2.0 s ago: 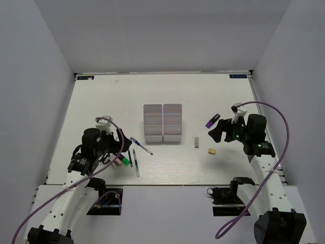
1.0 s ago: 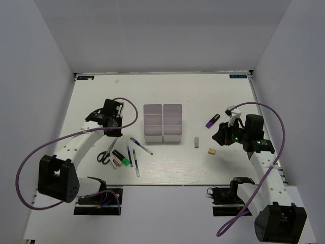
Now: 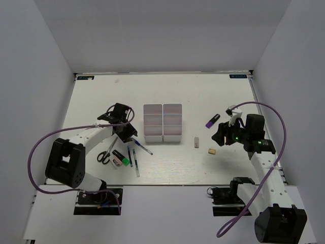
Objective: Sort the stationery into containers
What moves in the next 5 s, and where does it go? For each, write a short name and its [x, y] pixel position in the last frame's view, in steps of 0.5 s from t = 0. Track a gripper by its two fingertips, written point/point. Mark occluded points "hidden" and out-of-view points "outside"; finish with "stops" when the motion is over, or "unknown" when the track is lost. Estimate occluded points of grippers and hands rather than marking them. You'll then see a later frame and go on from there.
clear pen with blue cap: [141, 146] [141, 146] [141, 147] [140, 147] [139, 140] [146, 121] [155, 102] hidden hidden hidden [157, 113]
robot's left gripper: [132, 139]/[136, 136] [133, 142]/[137, 139] [133, 144]/[137, 140] [131, 146]/[133, 144] [131, 145]/[132, 144] [138, 109]/[140, 109] [158, 85]/[160, 85] [159, 90]/[161, 90] [156, 97]/[159, 98] [153, 100]/[153, 100] [120, 142]/[127, 140]

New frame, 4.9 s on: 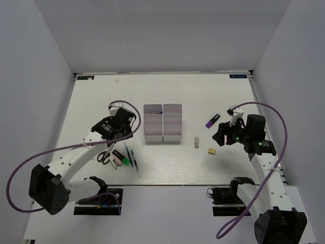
slim blue pen: [128, 155] [132, 154] [134, 154] [134, 154] [134, 154] [134, 154] [134, 151] [149, 129] [168, 108] [175, 102] hidden
black highlighter with green cap: [121, 158] [124, 156] [127, 155] stops
robot's left gripper: [121, 135]/[128, 133] [123, 156]/[130, 153] [125, 150]/[131, 148] [129, 149]/[133, 148] [130, 149]/[135, 147] [130, 146]/[134, 145] [132, 144]/[132, 144] [147, 117]/[147, 117] [174, 97]/[174, 97] [181, 91]/[181, 91] [175, 102]/[180, 105]

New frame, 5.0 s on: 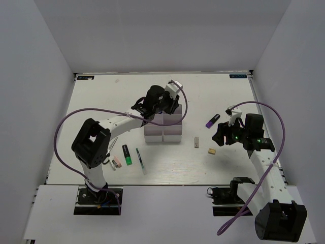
slim green pen: [141, 161] [141, 161] [141, 161] [141, 161] [141, 162] [153, 142] [165, 122] hidden hidden [176, 113] [176, 113]
robot's left gripper: [175, 102]/[179, 105] [173, 103]/[173, 103] [131, 144]/[141, 142] [135, 153]/[140, 151] [139, 152]/[139, 152] [158, 128]/[158, 128] [183, 104]/[183, 104] [186, 94]/[186, 94] [180, 94]/[181, 95] [179, 97]/[183, 101] [130, 136]/[141, 140]
robot's right gripper: [213, 137]/[222, 133] [218, 136]/[218, 136] [216, 137]/[218, 136] [216, 137]/[219, 136] [216, 137]/[219, 135] [217, 136]/[217, 136] [218, 136]/[218, 136] [218, 136]/[218, 136] [213, 138]/[222, 134] [216, 134]/[223, 133] [210, 118]/[219, 121]

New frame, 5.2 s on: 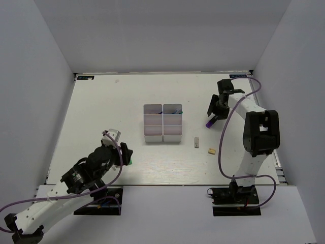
black highlighter with green cap: [127, 155] [127, 155] [127, 155] [127, 155] [127, 155] [127, 155] [127, 155] [127, 155] [127, 155] [128, 154] [137, 148]
black highlighter with purple cap: [213, 121] [211, 120] [212, 120] [202, 119] [182, 111] [170, 117] [170, 118] [172, 124] stops
robot's left gripper: [121, 147]/[132, 150] [119, 150]/[130, 152] [119, 150]/[130, 152] [119, 151]/[130, 153] [119, 152]/[131, 154] [119, 152]/[130, 154] [119, 152]/[130, 154] [119, 154]/[121, 154] [120, 153]/[126, 151] [124, 153]/[130, 151] [128, 150]/[132, 149]
robot's right gripper: [209, 116]/[218, 119] [209, 119]/[216, 121] [211, 120]/[215, 121] [200, 114]/[204, 114] [177, 115]/[179, 112] [167, 118]/[167, 114] [167, 120]/[168, 113] [170, 115]/[170, 115] [181, 125]/[185, 117] [187, 134]/[192, 128] [190, 134]/[197, 126]

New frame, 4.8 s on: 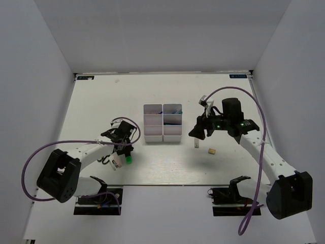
black highlighter with green cap: [127, 154] [154, 137] [176, 121] [176, 119] [173, 122] stops
small yellow eraser: [212, 151] [212, 151] [212, 151] [212, 151] [212, 151] [212, 151] hidden hidden hidden hidden [178, 127]
robot's left gripper: [125, 151]/[129, 150] [150, 129]/[155, 129] [181, 116]/[183, 119] [179, 114]/[181, 117] [176, 111]/[181, 118] [176, 115]/[176, 115] [129, 144]/[140, 149] [118, 152]/[130, 155] [117, 153]/[130, 156] [115, 153]/[128, 156] [117, 156]/[128, 159]
robot's right gripper: [189, 133]/[194, 127] [192, 133]/[199, 126] [196, 132]/[203, 125] [197, 132]/[205, 125] [199, 133]/[207, 125] [204, 140]/[208, 134] [206, 157]/[212, 147] [212, 152]/[217, 141] [212, 148]/[217, 141] [214, 147]/[215, 144] [184, 130]/[185, 127]

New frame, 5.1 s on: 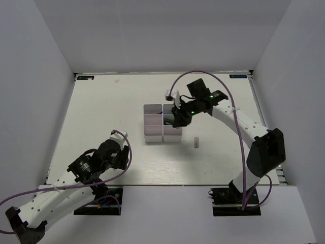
long grey-white eraser: [197, 142] [197, 142] [197, 142] [197, 142] [197, 142] [197, 142] [197, 141] [173, 127] [156, 122] hidden [155, 124]
robot's left gripper: [117, 156]/[128, 160] [117, 156]/[128, 159] [117, 156]/[127, 159] [119, 156]/[119, 156] [103, 156]/[118, 156] [101, 157]/[116, 156] [101, 156]/[116, 156] [102, 156]/[117, 156] [102, 156]/[117, 156] [103, 157]/[117, 157] [106, 163]/[113, 162]
robot's right gripper: [173, 126]/[174, 123] [151, 120]/[152, 118] [153, 122]/[155, 116] [177, 122]/[179, 120] [196, 138]/[205, 136] [193, 140]/[200, 140] [196, 140]/[199, 140] [170, 122]/[171, 120] [152, 124]/[152, 121] [151, 123]/[152, 116] [154, 117]/[157, 110]

